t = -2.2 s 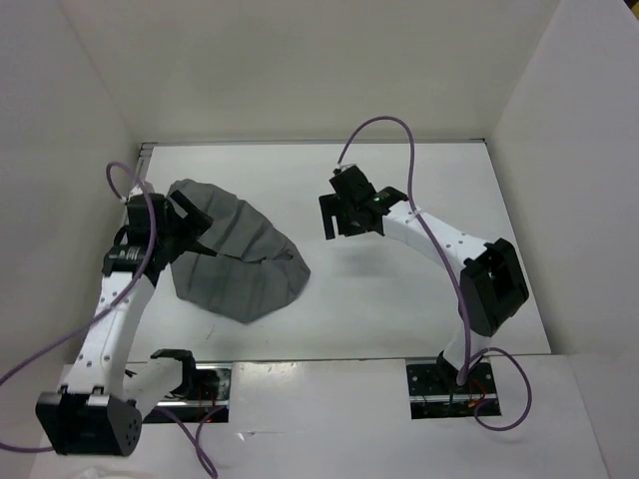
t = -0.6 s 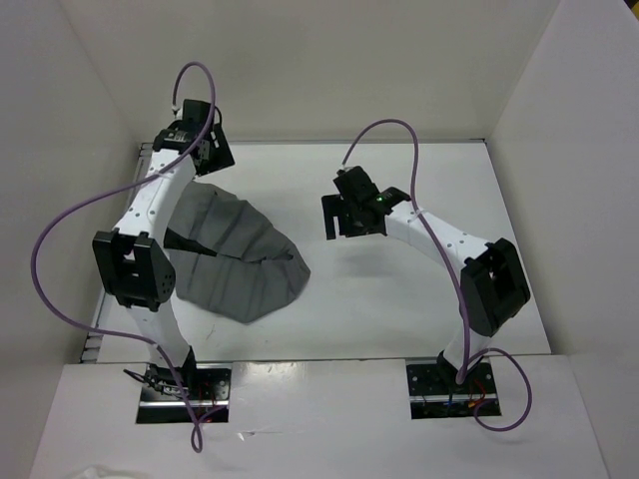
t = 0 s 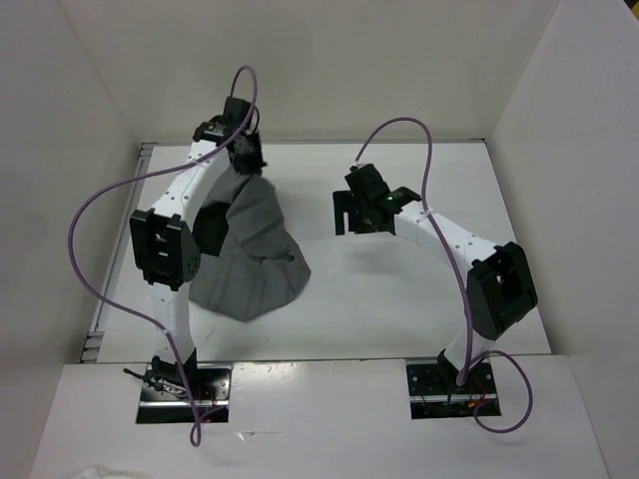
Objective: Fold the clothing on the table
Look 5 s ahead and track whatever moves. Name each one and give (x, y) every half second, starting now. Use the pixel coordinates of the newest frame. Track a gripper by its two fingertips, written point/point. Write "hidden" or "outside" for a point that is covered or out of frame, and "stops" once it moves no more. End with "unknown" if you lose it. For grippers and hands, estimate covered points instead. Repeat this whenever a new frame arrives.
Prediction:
gray pleated skirt: (246, 250) (294, 222) (298, 222) (294, 227) (304, 230) (379, 228) (330, 237) (326, 238) (325, 239) (324, 239) (315, 226)
robot's left gripper: (260, 171)/(260, 171) (249, 187)/(249, 187) (234, 201)/(262, 192) (258, 191)/(286, 187) (247, 198)/(275, 193) (252, 195)/(280, 190) (248, 206)/(276, 200) (258, 210)/(284, 205) (241, 204)/(267, 197) (235, 207)/(261, 199) (220, 203)/(246, 193)
robot's right gripper: (340, 229)/(369, 227) (360, 219)/(388, 220) (353, 216)/(381, 217) (329, 225)/(349, 232) (336, 192)/(336, 192) (343, 158)/(343, 158) (340, 189)/(355, 191) (313, 191)/(336, 189) (294, 212)/(314, 207) (299, 209)/(302, 208) (286, 173)/(286, 173)

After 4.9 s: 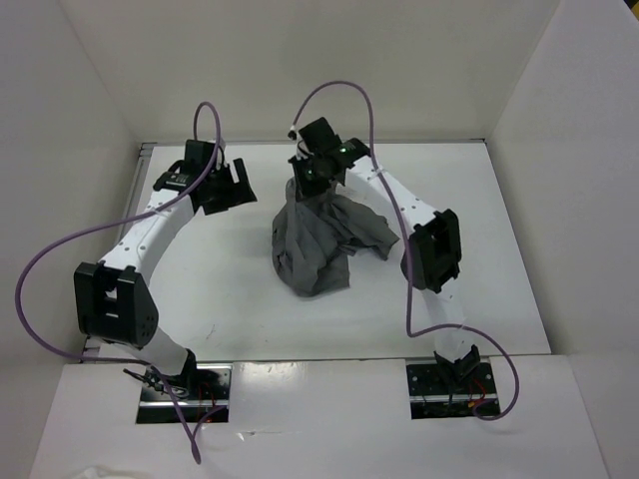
gray pleated skirt: (324, 237) (292, 198) (330, 275) (339, 294) (339, 294) (339, 294) (307, 281) (305, 281) (314, 257) (325, 225) (329, 104)
robot's left gripper: (227, 206)/(254, 198) (210, 199)/(235, 187) (220, 205)/(244, 194) (255, 238)/(267, 232) (268, 252)/(280, 242) (276, 251)/(276, 251) (271, 210)/(271, 210) (267, 213)/(267, 213) (267, 215)/(267, 215) (273, 166)/(273, 166) (254, 100)/(254, 100)
robot's right gripper: (297, 198)/(297, 198) (329, 132)/(329, 132) (379, 220)/(379, 220) (379, 222)/(379, 222) (378, 224)/(378, 224) (379, 225)/(379, 225) (390, 239)/(396, 243) (385, 222)/(396, 229) (376, 229)/(380, 232) (386, 162)/(386, 162) (403, 94)/(403, 94)

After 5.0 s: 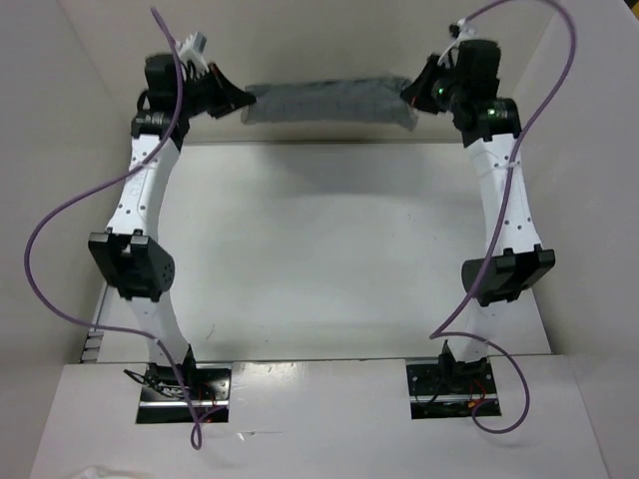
gray pleated skirt: (329, 102) (312, 246) (327, 236) (324, 229) (323, 224) (323, 221) stops
robot's left gripper: (254, 100)/(254, 100) (258, 267)/(258, 267) (255, 225)/(255, 225) (266, 191)/(266, 191) (262, 182)/(280, 171) (265, 156)/(266, 156) (288, 185)/(288, 185) (300, 194)/(300, 194) (323, 237)/(323, 237) (331, 241)/(331, 241) (354, 255)/(354, 255)
robot's right gripper: (403, 94)/(403, 94) (376, 291)/(376, 291) (395, 233)/(395, 233) (388, 218)/(388, 218) (386, 202)/(402, 210) (388, 233)/(414, 247) (378, 247)/(402, 261) (386, 254)/(386, 254) (386, 254)/(386, 254) (382, 224)/(382, 224) (361, 202)/(361, 202)

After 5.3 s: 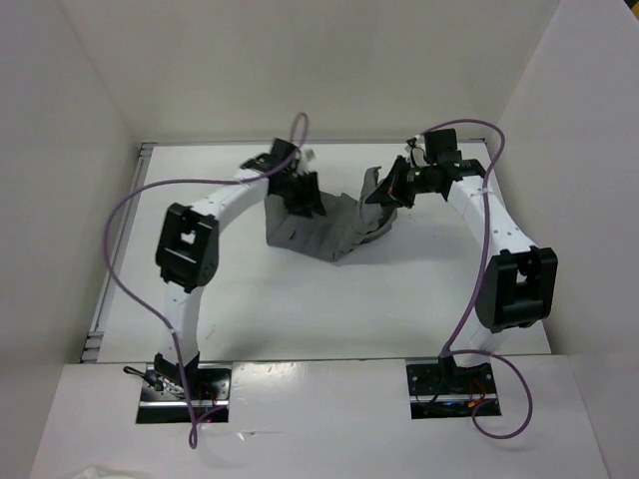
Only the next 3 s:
gray pleated skirt: (329, 220) (329, 220) (322, 220) (314, 220) (306, 220) stops
robot's left gripper: (312, 216)/(324, 214) (253, 213)/(260, 210) (270, 220)/(275, 217) (269, 221)/(274, 219) (226, 173)/(237, 167) (277, 231)/(279, 230) (258, 210)/(280, 199)
robot's right gripper: (368, 201)/(368, 201) (369, 204)/(369, 204) (329, 198)/(329, 198) (288, 206)/(289, 206) (280, 171)/(296, 176) (339, 173)/(359, 180) (383, 209)/(402, 220)

